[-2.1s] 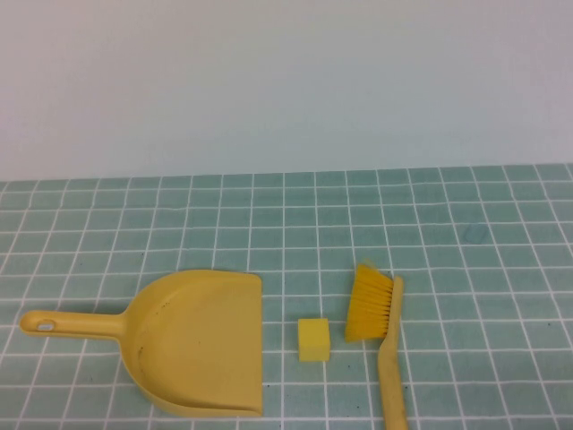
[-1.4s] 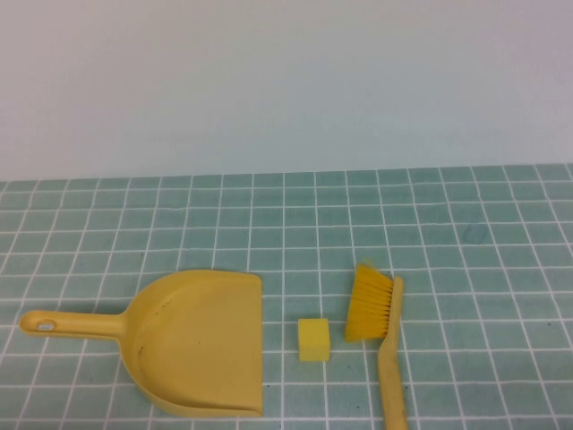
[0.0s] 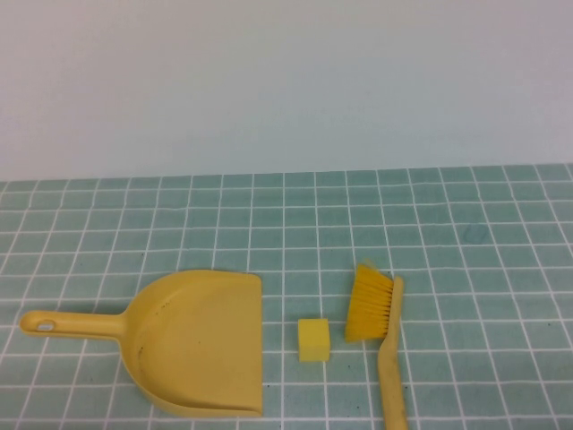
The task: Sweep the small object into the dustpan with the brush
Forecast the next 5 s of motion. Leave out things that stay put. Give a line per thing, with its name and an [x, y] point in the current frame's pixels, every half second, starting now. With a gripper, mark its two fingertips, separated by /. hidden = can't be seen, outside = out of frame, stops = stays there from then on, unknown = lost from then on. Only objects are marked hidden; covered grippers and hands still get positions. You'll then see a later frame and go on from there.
yellow hand brush: [382, 340] [382, 340] [382, 340] [382, 340] [382, 340] [382, 340] [382, 340] [383, 342] [383, 343] [356, 330] [322, 239]
small yellow cube: [313, 340] [313, 340] [313, 340] [313, 340] [313, 340] [313, 340] [313, 340] [313, 340] [313, 340] [298, 349] [298, 349]
robot's left gripper: outside outside outside outside outside outside [9, 350]/[9, 350] [10, 349]/[11, 349] [12, 351]/[12, 351] [29, 333]/[29, 333] [98, 276]/[112, 258]
robot's right gripper: outside outside outside outside outside [443, 360]/[446, 358] [384, 406]/[423, 388] [366, 405]/[404, 388] [382, 420]/[412, 406] [392, 418]/[408, 410] [351, 307]/[368, 299]

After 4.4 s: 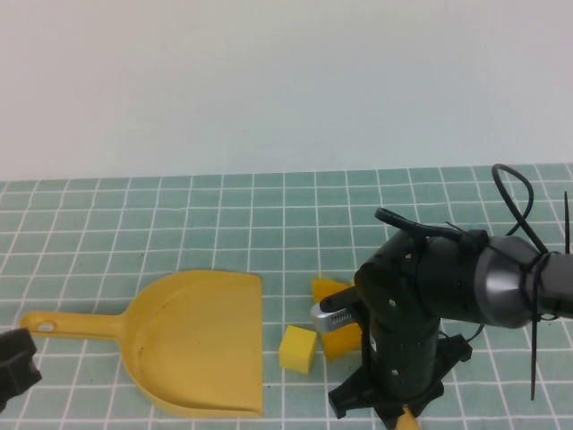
yellow hand brush: [363, 348] [329, 257] [224, 214] [166, 215] [149, 232] [142, 229] [140, 227] [144, 229] [167, 245] [177, 251] [181, 250]
robot's left gripper: [24, 341]/[24, 341] [95, 288]/[104, 280] [153, 280]/[164, 244] [174, 265]/[186, 233] [173, 245]/[183, 219] [178, 233]/[178, 233] [177, 233]/[177, 233] [182, 235]/[182, 234] [200, 245]/[200, 245] [210, 255]/[210, 255] [213, 258]/[213, 258]
robot's right gripper: [392, 419]/[408, 411] [368, 334]/[384, 325] [244, 282]/[263, 270] [218, 310]/[237, 296] [198, 330]/[217, 316] [185, 329]/[205, 315] [213, 321]/[250, 298] [308, 267]/[327, 259] [283, 324]/[290, 323] [236, 362]/[243, 357] [201, 396]/[205, 391]

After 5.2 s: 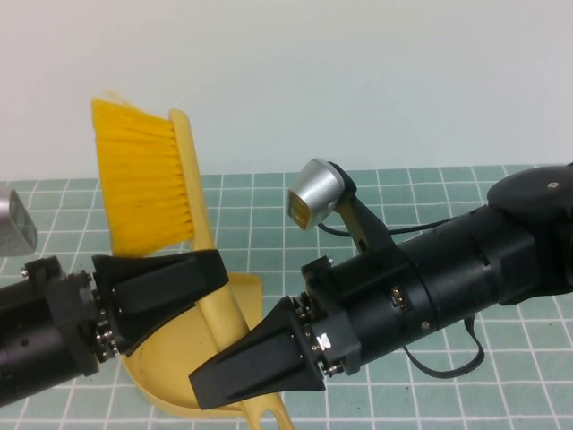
yellow hand brush: [183, 249] [231, 188] [328, 214] [382, 286] [388, 285] [387, 285] [386, 283] [396, 299] [423, 345] [371, 371] [321, 351]
yellow dustpan: [179, 341] [179, 341] [179, 341] [179, 341] [179, 341] [179, 341] [179, 341] [183, 342] [192, 342] [211, 351] [220, 347]
small yellow cube: hidden [298, 349] [298, 349] [298, 349] [298, 349] [298, 349] [298, 349] [298, 349] [298, 349] [272, 352] hidden
robot's left gripper: [212, 260]/[213, 256] [208, 277]/[217, 264] [126, 255]/[126, 256] [81, 288]/[101, 301] [79, 281]/[99, 335] [86, 287]/[106, 339] [75, 307]/[88, 358] [77, 342]/[77, 342] [98, 336]/[98, 336] [124, 336]/[124, 336] [127, 336]/[127, 336]
robot's right gripper: [199, 392]/[202, 387] [240, 277]/[242, 277] [355, 313]/[365, 312] [411, 365]/[424, 357] [420, 360]/[433, 351] [419, 359]/[432, 350] [417, 359]/[430, 350] [426, 367]/[440, 360] [455, 428]/[470, 422] outside [311, 421]/[326, 416]

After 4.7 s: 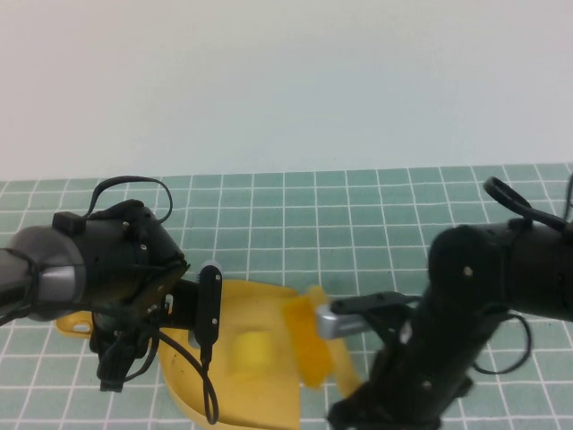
yellow hand brush: [338, 378] [309, 333] [346, 305] [361, 343] [370, 358] [375, 357] stops
yellow dustpan: [216, 351] [223, 345] [217, 340] stops
small yellow cube: [252, 353] hidden hidden [186, 331] stops
robot's left gripper: [125, 337]/[124, 337] [128, 324]/[127, 337] [107, 296]/[105, 330] [86, 281]/[87, 283] [81, 221]/[82, 221] [22, 132]/[22, 132] outside outside outside outside outside
robot's right gripper: outside [328, 414]/[342, 408] [360, 380]/[374, 375] outside/[398, 428] outside outside [414, 389]/[446, 380] [496, 375]/[496, 374] [568, 203]/[568, 203] outside outside

